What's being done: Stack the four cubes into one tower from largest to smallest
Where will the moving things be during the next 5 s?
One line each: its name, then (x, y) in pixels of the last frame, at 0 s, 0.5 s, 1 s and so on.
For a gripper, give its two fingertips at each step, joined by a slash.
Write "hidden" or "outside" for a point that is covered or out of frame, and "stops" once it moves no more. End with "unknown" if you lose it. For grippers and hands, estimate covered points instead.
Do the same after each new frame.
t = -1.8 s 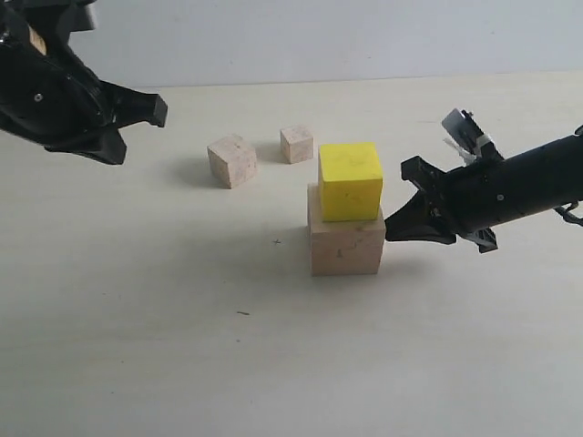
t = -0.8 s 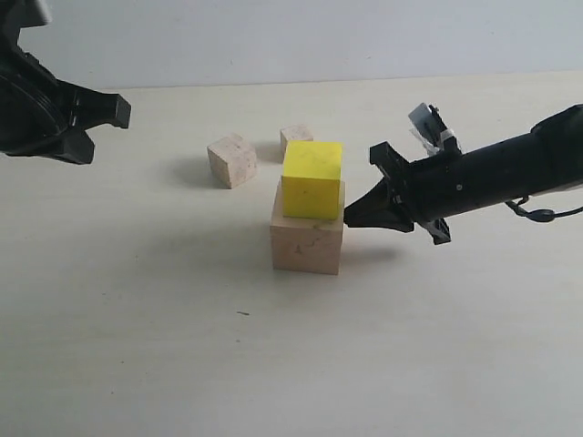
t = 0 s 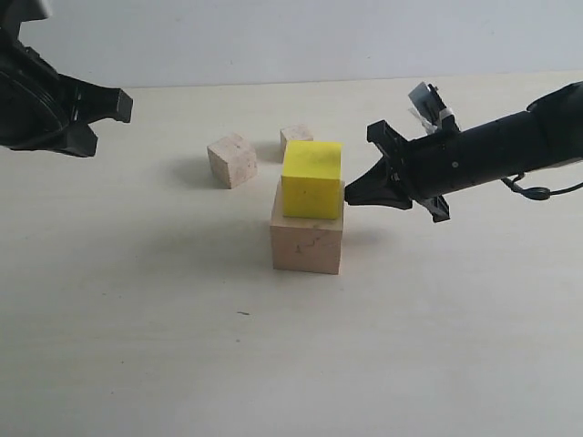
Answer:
large wooden cube: (308, 227) (299, 227) (292, 228) stops
yellow cube: (312, 179) (301, 179) (292, 179) stops
medium wooden cube: (231, 161) (231, 161) (231, 161) (231, 161) (231, 161) (231, 161) (231, 161) (232, 152) (236, 106) (239, 59) (260, 69)
robot's left gripper: (89, 148)/(91, 148) (89, 147)/(91, 147) (106, 159)/(108, 159) (154, 136)/(156, 136) (160, 124)/(209, 133) (197, 132)/(237, 143) (217, 136)/(253, 159) (218, 153)/(243, 170) (202, 96)/(235, 108) (207, 42)/(236, 56) (286, 59)/(298, 98)
robot's right gripper: (344, 197)/(344, 198) (335, 185)/(335, 185) (454, 134)/(455, 134) (546, 72)/(546, 72) outside outside outside outside outside outside outside

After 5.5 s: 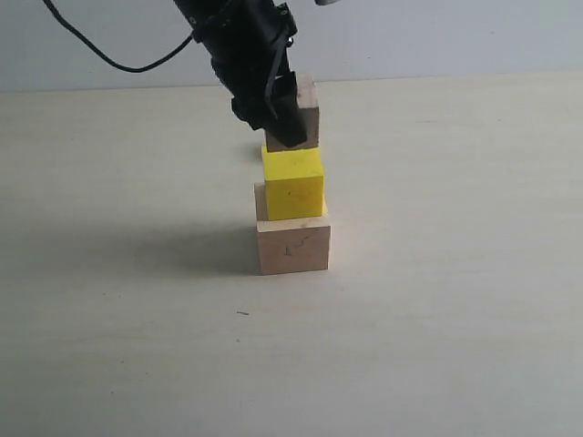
medium wooden cube: (292, 115) (291, 132) (292, 136) (291, 139) stops
robot's left gripper: (290, 105)/(298, 143) (288, 129)/(296, 165) (289, 133)/(297, 168) (289, 132)/(297, 168) (285, 119)/(297, 176) (285, 79)/(300, 142) (253, 9)/(254, 10) (70, 13)/(71, 14) outside outside outside
robot's right gripper: outside outside outside outside outside outside outside (473, 140)/(549, 143) (356, 17)/(433, 20) (301, 65)/(359, 61) (268, 114)/(322, 102)

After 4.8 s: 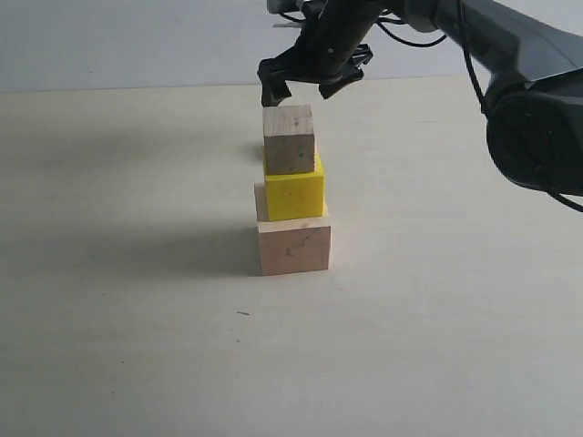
small wooden cube: hidden hidden hidden (305, 141) (314, 81) (322, 25) hidden hidden hidden hidden hidden
robot's right gripper: (267, 109)/(322, 97) (264, 124)/(318, 110) (271, 160)/(325, 147) (286, 154)/(313, 146) (294, 87)/(324, 80) outside outside outside outside outside outside

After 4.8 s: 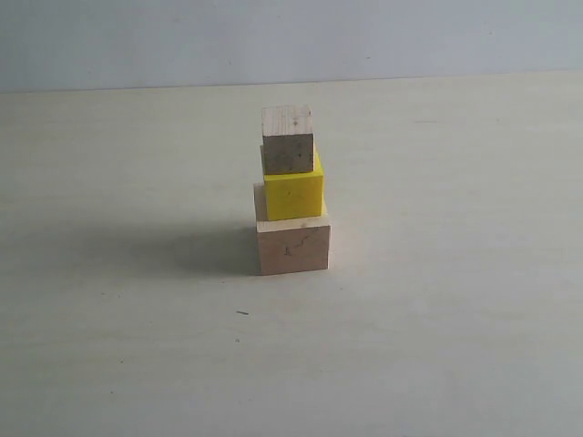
robot's right gripper: outside (271, 19)/(327, 5) (246, 83)/(299, 70) (257, 90)/(309, 85) (256, 115)/(306, 110) (259, 115)/(308, 112) (241, 125)/(329, 116) outside outside outside outside

